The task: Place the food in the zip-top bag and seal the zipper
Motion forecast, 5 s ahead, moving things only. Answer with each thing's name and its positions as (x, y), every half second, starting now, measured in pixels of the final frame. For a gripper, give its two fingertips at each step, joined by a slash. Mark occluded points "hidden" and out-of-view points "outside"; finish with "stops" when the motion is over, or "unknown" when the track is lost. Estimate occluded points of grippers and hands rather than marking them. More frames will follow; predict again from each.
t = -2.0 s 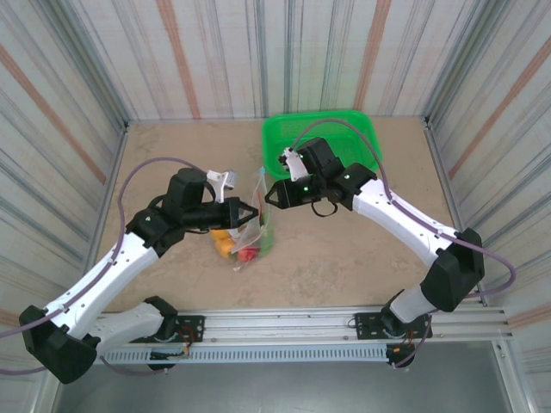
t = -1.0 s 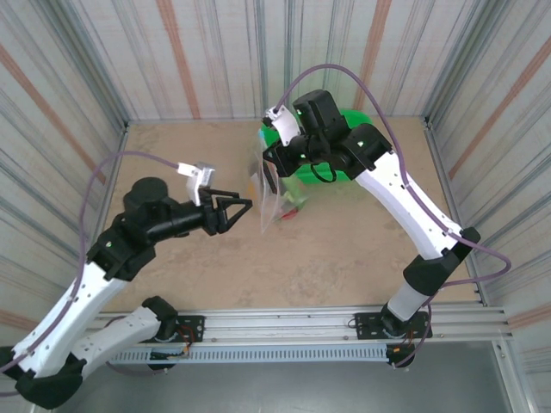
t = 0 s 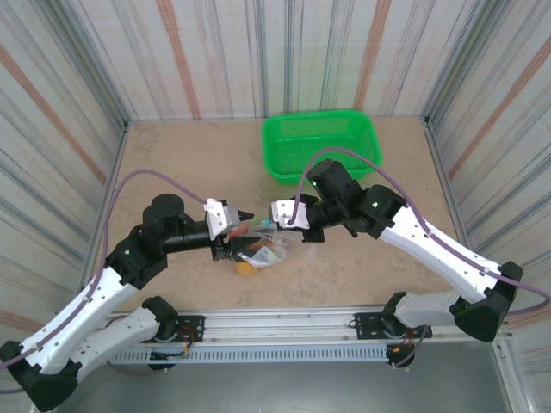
robot's left gripper: (253, 217)/(259, 238) (270, 229)/(270, 232) (268, 227)/(268, 234) (268, 228)/(269, 236) (268, 232)/(268, 232) (261, 225)/(261, 226) (260, 225)/(260, 225) stops
robot's right gripper: (279, 229)/(279, 229) (276, 231)/(276, 231) (278, 230)/(278, 230) (278, 230)/(278, 230) (278, 231)/(278, 229) (278, 223)/(278, 212) (259, 224)/(258, 212) (261, 224)/(261, 215) (260, 228)/(260, 220) (259, 226)/(258, 223) (258, 223)/(258, 221)

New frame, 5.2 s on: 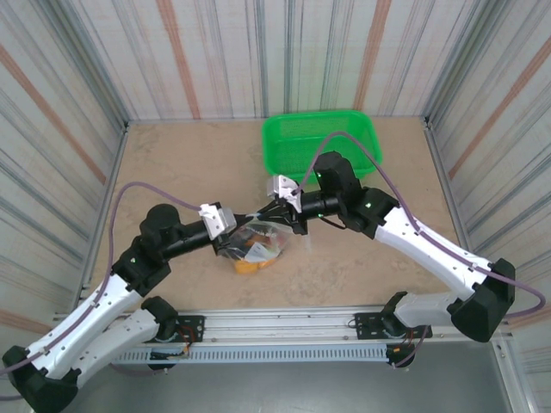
clear zip-top bag: (257, 241) (253, 237) (249, 232) (244, 228) (243, 225) (257, 229) (240, 227) (229, 227) (227, 230) (232, 231) (231, 233)
yellow bell pepper: (245, 264) (238, 263) (231, 261) (224, 260) (221, 256) (241, 265) (257, 262) (267, 259) (268, 256) (268, 259) (267, 263)
robot's left gripper: (251, 216)/(251, 217) (242, 209)/(242, 209) (221, 194)/(222, 194) (211, 187)/(211, 187) (202, 183)/(202, 183) (214, 200)/(215, 200) (211, 208)/(211, 208) (164, 238)/(177, 225) (126, 212)/(158, 192) (180, 188)/(212, 193) (171, 201)/(200, 204)
robot's right gripper: (260, 217)/(260, 215) (266, 211)/(266, 209) (273, 211)/(274, 208) (281, 211)/(281, 209) (302, 214)/(302, 212) (320, 205)/(322, 203) (298, 166)/(305, 158) (303, 166)/(329, 146) (319, 186)/(348, 167) (336, 189)/(368, 176) (367, 198)/(398, 199)

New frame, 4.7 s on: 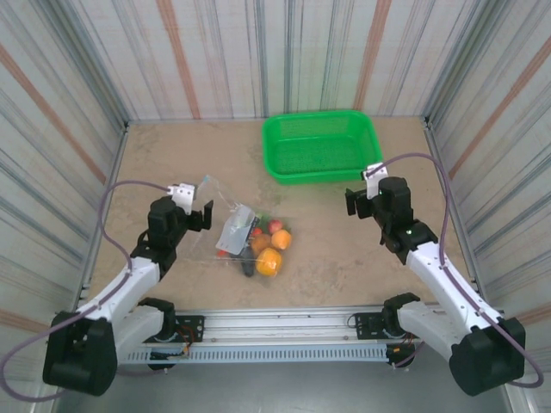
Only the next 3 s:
robot's left gripper: (181, 196)/(211, 202) (168, 196)/(197, 198) (173, 190)/(201, 192) stops
robot's right gripper: (348, 190)/(381, 181) (371, 203)/(401, 207) (379, 188)/(406, 193) (365, 190)/(393, 192) stops

